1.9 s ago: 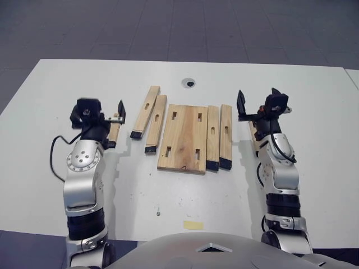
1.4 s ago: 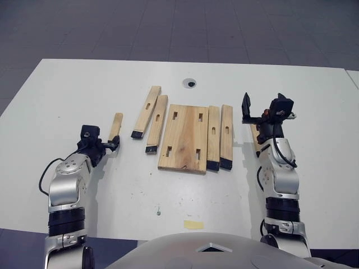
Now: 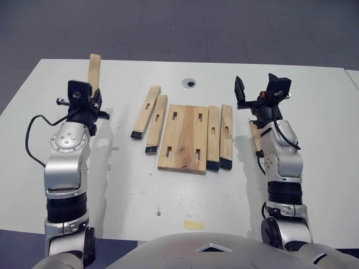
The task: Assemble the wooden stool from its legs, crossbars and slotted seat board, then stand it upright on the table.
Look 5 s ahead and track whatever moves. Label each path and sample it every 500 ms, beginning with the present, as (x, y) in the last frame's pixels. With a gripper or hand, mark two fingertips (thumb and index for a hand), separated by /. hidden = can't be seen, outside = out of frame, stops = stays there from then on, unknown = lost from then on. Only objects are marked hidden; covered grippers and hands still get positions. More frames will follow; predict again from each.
wooden leg with black tip: (213, 138) (213, 138) (213, 138) (213, 138) (213, 138) (213, 138) (215, 138) (216, 138) (222, 136) (228, 135) (231, 135)
wooden leg with black tip: (226, 137) (226, 137) (226, 137) (226, 137) (226, 137) (226, 137) (227, 137) (228, 137) (235, 136) (241, 136) (243, 136)
short wooden crossbar: (93, 79) (171, 73) (201, 88) (216, 94) (236, 94) (234, 116) (233, 116) (232, 117) (237, 115) (241, 115) (241, 115)
left gripper: (86, 89)/(99, 88) (158, 81)/(168, 87) (187, 93)/(195, 103) (186, 96)/(196, 107) (179, 94)/(192, 106) (148, 85)/(177, 100) (151, 87)/(180, 103) (153, 88)/(183, 106) (156, 90)/(184, 110) (155, 91)/(183, 112) (155, 92)/(183, 113)
right gripper: (237, 76)/(270, 73) (206, 66)/(220, 75) (199, 66)/(205, 79) (213, 71)/(218, 81) (238, 76)/(242, 84) (237, 101)/(241, 108) (236, 101)/(240, 107) (234, 101)/(239, 106) (238, 99)/(243, 102) (240, 100)/(246, 101) (237, 102)/(243, 102)
human hand: outside outside outside outside outside outside outside (292, 7)/(297, 17) outside (57, 2)/(65, 6) outside

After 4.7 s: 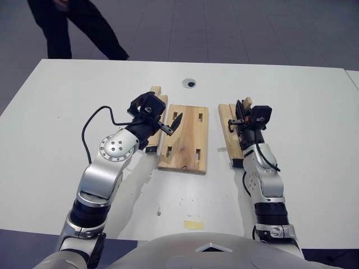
wooden leg with black tip: (231, 135) (231, 135) (231, 134) (231, 133) (231, 133) (231, 132) (230, 132) (230, 132) (228, 131) (226, 128) (217, 94)
wooden leg with black tip: (243, 136) (243, 136) (243, 135) (243, 135) (243, 135) (244, 135) (243, 135) (245, 135) (253, 132) stops
short wooden crossbar: (241, 115) (241, 115) (236, 114) (234, 113) (234, 113) (235, 113) (236, 112) (238, 112) (232, 112) (229, 109) (231, 77)
short wooden crossbar with black ends: hidden hidden hidden (258, 138) hidden (258, 138) (258, 138) (260, 138) (267, 135) stops
left gripper: (154, 92)/(182, 113) (155, 92)/(183, 114) (151, 90)/(180, 110) (152, 90)/(181, 110) (153, 93)/(181, 112) (153, 97)/(181, 115) (150, 102)/(178, 120) (149, 103)/(176, 122) (149, 104)/(175, 122) (148, 104)/(175, 121) (148, 77)/(176, 79)
right gripper: (238, 100)/(244, 100) (237, 103)/(243, 103) (230, 74)/(249, 73) (228, 26)/(264, 28) (215, 57)/(247, 54) (259, 28)/(282, 42) (229, 111)/(251, 111) (214, 144)/(236, 138) (220, 148)/(243, 140) (223, 142)/(241, 136) (219, 117)/(235, 110)

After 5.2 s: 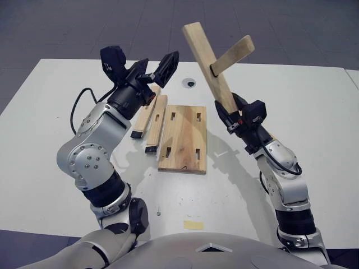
wooden leg with black tip: (212, 72) (177, 75) (179, 74) (159, 67) (132, 105) (128, 114) (130, 113) (137, 117) (143, 121) (148, 124) (151, 125)
short wooden crossbar: (232, 56) (206, 63) (213, 68) (198, 70) (166, 112) (159, 121) (160, 119) (168, 129) (175, 135) (182, 137) (186, 138)
left gripper: (148, 59)/(178, 52) (145, 37)/(164, 24) (153, 37)/(165, 28) (135, 33)/(146, 24) (111, 77)/(123, 73) (107, 88)/(120, 85) (109, 87)/(121, 84) (117, 96)/(132, 94) (125, 104)/(145, 102) (132, 108)/(158, 107) (123, 107)/(155, 106)
right gripper: (215, 101)/(232, 93) (190, 111)/(206, 99) (191, 112)/(207, 101) (206, 118)/(224, 107) (203, 152)/(221, 135) (198, 158)/(217, 139) (195, 155)/(213, 135) (194, 153)/(213, 133) (194, 150)/(213, 131) (194, 147)/(214, 128) (194, 145)/(215, 126)

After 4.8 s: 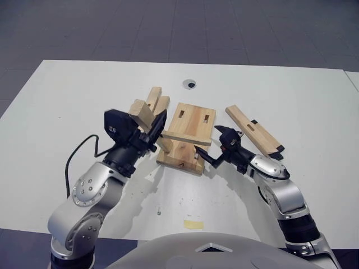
wooden leg with black tip: (145, 112) (145, 112) (145, 112) (148, 109) (141, 109) (138, 103) (118, 63) (201, 44) (215, 59) (228, 54) (240, 50)
wooden leg with black tip: (151, 126) (150, 125) (150, 125) (150, 125) (150, 125) (150, 125) (150, 125) (150, 128) (155, 135) (157, 137) (158, 138)
short wooden crossbar: (186, 138) (186, 138) (186, 138) (186, 138) (186, 138) (186, 138) (186, 138) (186, 140) (192, 144) (194, 145) (195, 145)
left gripper: (136, 111)/(167, 109) (103, 102)/(138, 102) (103, 117)/(134, 121) (125, 120)/(144, 132) (123, 121)/(139, 125) (124, 113)/(137, 118) (105, 84)/(122, 85) (163, 62)/(177, 79) (176, 75)/(188, 92) (148, 48)/(168, 69) (120, 20)/(148, 45)
right gripper: (194, 145)/(214, 126) (195, 145)/(215, 127) (195, 146)/(215, 128) (192, 146)/(213, 128) (191, 145)/(212, 127) (194, 140)/(216, 123) (207, 118)/(231, 104) (213, 11)/(216, 35) (238, 0)/(232, 22) (252, 3)/(248, 22) (266, 6)/(264, 21)

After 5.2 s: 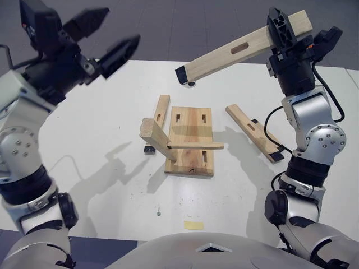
slotted wooden seat board: (190, 140) (190, 140) (190, 137) (193, 121) (191, 118) stops
wooden leg with black tip: (245, 48) (251, 55) (258, 65) (258, 80) (240, 92) (236, 87) (233, 89) (233, 88) (235, 86) (235, 88) (233, 90)
wooden leg with black tip: (157, 124) (157, 124) (156, 124) (152, 124) stops
wooden leg with black tip: (158, 139) (159, 141) (164, 139) (185, 120) (187, 116) stops
short wooden crossbar: (196, 146) (197, 146) (200, 140) (211, 113) (210, 106) stops
left gripper: (109, 9)/(140, 36) (143, 75)/(158, 100) (175, 122)/(179, 144) (193, 98)/(203, 113) (194, 92)/(205, 106) stops
right gripper: (272, 7)/(270, 21) (276, 18)/(275, 31) (277, 32)/(278, 42) (261, 53)/(269, 52) (234, 69)/(243, 66) (228, 66)/(236, 62) (222, 71)/(230, 66) (222, 70)/(229, 65) (225, 67)/(233, 62) (228, 68)/(235, 64) (226, 71)/(233, 67)

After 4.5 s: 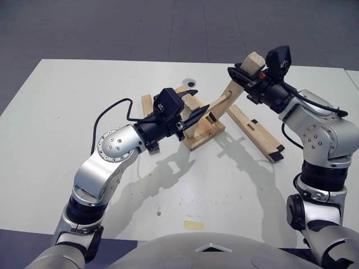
slotted wooden seat board: (192, 117) (191, 118) (191, 119) (189, 118) (188, 117) (185, 116) (185, 115) (188, 114) (191, 114) (198, 108) (203, 108)
wooden leg with black tip: (235, 88) (233, 90) (230, 92) (229, 93) (229, 92) (227, 92) (228, 88) (233, 82) (238, 76) (232, 61) (217, 52)
wooden leg with black tip: (190, 115) (189, 116) (189, 116) (184, 115) (177, 112) (173, 111) (182, 110) (199, 109) (215, 108) (236, 91) (250, 73)
short wooden crossbar: (213, 105) (211, 106) (209, 108) (207, 108) (203, 107) (200, 107) (205, 103) (216, 96) (226, 90) (232, 76) (230, 66)
left gripper: (198, 91)/(210, 105) (196, 91)/(208, 105) (195, 92)/(207, 105) (187, 89)/(203, 105) (176, 84)/(198, 105) (168, 53)/(202, 72) (141, 47)/(174, 52) (97, 42)/(128, 31) (98, 47)/(128, 34) (102, 54)/(132, 43) (106, 57)/(136, 47)
right gripper: (228, 68)/(235, 64) (226, 71)/(233, 67) (224, 74)/(232, 71) (231, 50)/(238, 55) (242, 9)/(248, 27) (211, 11)/(233, 19) (212, 31)/(233, 36) (213, 64)/(234, 65) (255, 14)/(248, 14) (218, 59)/(232, 57) (198, 91)/(221, 84)

